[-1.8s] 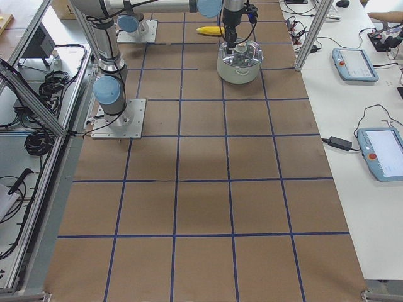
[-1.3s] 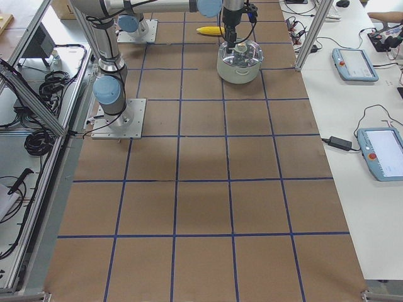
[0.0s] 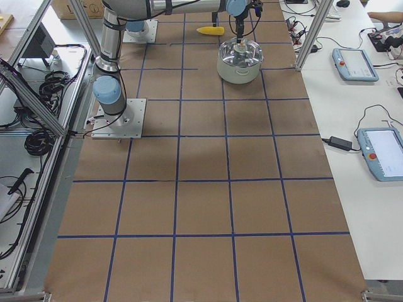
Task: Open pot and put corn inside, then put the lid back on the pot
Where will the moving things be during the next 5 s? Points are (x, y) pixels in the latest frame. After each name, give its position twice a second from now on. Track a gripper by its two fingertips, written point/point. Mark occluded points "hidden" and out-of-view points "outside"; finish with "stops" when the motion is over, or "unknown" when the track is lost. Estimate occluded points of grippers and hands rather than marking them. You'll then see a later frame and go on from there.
glass pot lid: (241, 53) (241, 53) (241, 53) (244, 51) (247, 48) (253, 58) (259, 78) (258, 87) stops
yellow corn cob: (210, 30) (210, 30) (210, 30) (212, 24) (214, 17) (218, 14) (223, 13) hidden (242, 53) (240, 53) (238, 52)
right gripper: (239, 43)/(239, 39) (240, 47)/(240, 43) (241, 51)/(241, 46) (244, 48)/(244, 44) (248, 45)/(248, 41) (254, 55)/(254, 51) (261, 76)/(262, 71) (260, 85)/(261, 80) stops
left gripper: (215, 26)/(215, 22) (213, 30)/(213, 26) (211, 34)/(211, 29) (214, 27)/(214, 23) (216, 20)/(216, 16) (221, 17)/(221, 13) (229, 17)/(230, 14) (243, 32)/(243, 28) (245, 52)/(245, 48) stops

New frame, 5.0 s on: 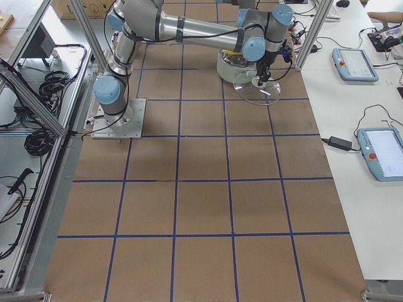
glass pot lid: (257, 87) (257, 87) (256, 83) (251, 69) (247, 54) (244, 48) (242, 50) stops
yellow corn cob: (238, 52) (241, 58) (243, 62) stops
right gripper: (259, 85)/(260, 81) (259, 85)/(260, 81) (258, 80)/(258, 76) (253, 66)/(254, 62) (248, 51)/(249, 47) (245, 45)/(245, 41) (243, 47)/(243, 43) (241, 48)/(241, 45) stops

